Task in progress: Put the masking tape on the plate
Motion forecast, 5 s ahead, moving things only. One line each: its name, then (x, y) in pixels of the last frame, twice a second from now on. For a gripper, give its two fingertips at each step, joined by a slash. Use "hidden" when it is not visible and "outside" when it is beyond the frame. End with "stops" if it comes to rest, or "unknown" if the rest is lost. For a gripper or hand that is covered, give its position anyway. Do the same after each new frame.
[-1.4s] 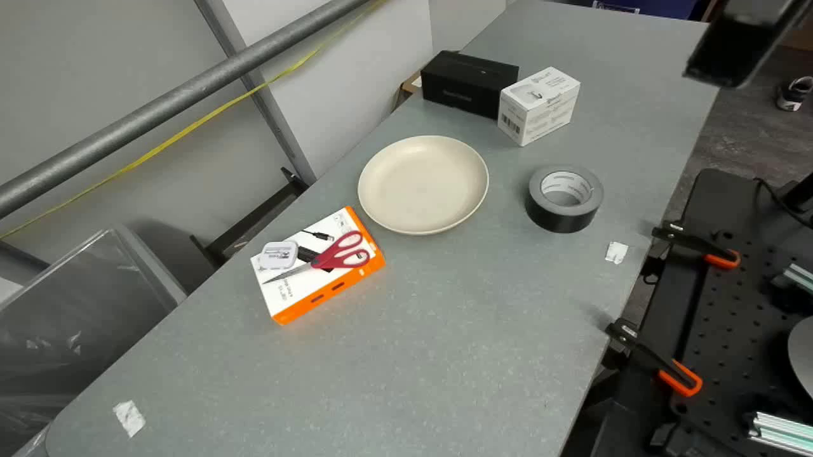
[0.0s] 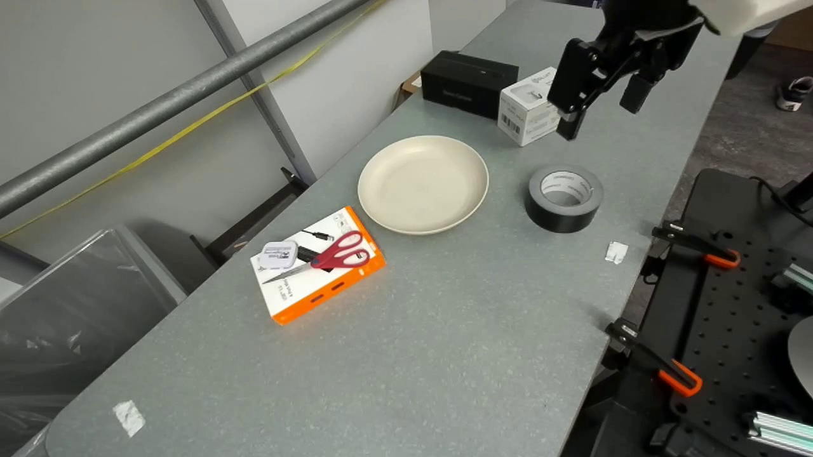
roll of dark grey tape: (564, 198) (564, 198) (564, 198) (564, 198) (558, 183) (546, 155) (544, 158) (503, 159) (436, 158) (414, 162) (409, 168)
black robot gripper: (567, 136)/(630, 109) (554, 155)/(614, 129) (540, 190)/(593, 164) (533, 211)/(567, 192) (525, 198)/(545, 186) (512, 168)/(528, 160) (510, 171)/(526, 162) (471, 170)/(487, 162) (406, 165)/(421, 158) (385, 168)/(404, 162) (379, 174)/(405, 167)

